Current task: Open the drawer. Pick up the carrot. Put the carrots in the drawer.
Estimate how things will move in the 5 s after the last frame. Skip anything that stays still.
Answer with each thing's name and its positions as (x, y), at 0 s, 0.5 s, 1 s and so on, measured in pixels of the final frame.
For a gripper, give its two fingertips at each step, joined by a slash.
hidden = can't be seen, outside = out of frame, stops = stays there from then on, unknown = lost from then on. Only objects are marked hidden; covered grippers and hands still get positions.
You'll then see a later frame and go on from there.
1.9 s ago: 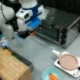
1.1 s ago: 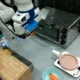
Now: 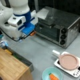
gripper: (24, 38)/(32, 32) (24, 39)/(32, 32) (24, 39)/(32, 32) (24, 39)/(32, 32) (23, 41)/(31, 34) (22, 45)/(31, 38) (22, 48)/(30, 41) (20, 49)/(29, 42) (20, 50)/(28, 42) (19, 53)/(28, 46) (19, 54)/(28, 47)

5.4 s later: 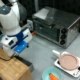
gray drawer: (15, 61) (15, 61) (15, 61) (15, 61) (15, 61) (16, 60) (18, 58) (20, 56) (21, 56) (21, 56) (22, 56)
yellow toy pepper: hidden hidden hidden hidden hidden (8, 52) (10, 50) (12, 48) (13, 48) (14, 48) (15, 47)
green toy cucumber: (16, 58) hidden hidden (16, 58) hidden hidden hidden (21, 53) (22, 52) (22, 52) (23, 52)
gripper: (18, 55)/(27, 48) (17, 56)/(26, 49) (17, 56)/(26, 48) (17, 55)/(26, 48) (22, 57)/(30, 49) (22, 57)/(30, 49) (24, 53)/(31, 46) (27, 48)/(35, 42) (28, 49)/(35, 43) (29, 49)/(37, 42) (30, 48)/(37, 42)

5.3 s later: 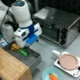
gripper: (29, 48)/(37, 42) (28, 47)/(36, 40) (29, 46)/(37, 40) (33, 48)/(42, 41) (37, 49)/(45, 42) (40, 53)/(47, 45) (41, 55)/(49, 47) (42, 59)/(50, 50) (44, 64)/(52, 55) (47, 71)/(55, 62) (47, 72)/(56, 62)

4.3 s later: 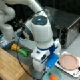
gripper: (46, 69)/(54, 60) (47, 72)/(56, 62) (47, 73)/(55, 64) (47, 74)/(55, 65) (48, 76)/(56, 67) (49, 77)/(56, 68) (49, 79)/(57, 70) outside/(56, 71) outside/(56, 71) outside/(55, 72) outside/(55, 73)

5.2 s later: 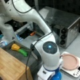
gripper: outside/(56, 74) outside/(57, 74) outside/(57, 74) outside/(56, 77) outside/(56, 78) (52, 79)/(56, 75) (52, 75)/(55, 71) (51, 72)/(55, 68) (50, 64)/(54, 60) (52, 59)/(55, 55) (49, 56)/(50, 51)

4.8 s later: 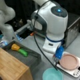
orange toy carrot: (50, 55) (48, 50) (49, 49) (48, 47) (44, 45) (42, 45) (40, 44) (39, 44) (38, 45) (35, 47) (33, 50)
gripper: (51, 57)/(53, 53) (47, 53)/(48, 49) (52, 53)/(52, 49) (51, 50)/(50, 46) (47, 47)/(46, 45) (46, 47)/(44, 45) (43, 46)/(40, 44) (42, 46)/(39, 44) (42, 46)/(38, 44) (39, 48)/(35, 47) (36, 50)/(33, 49)

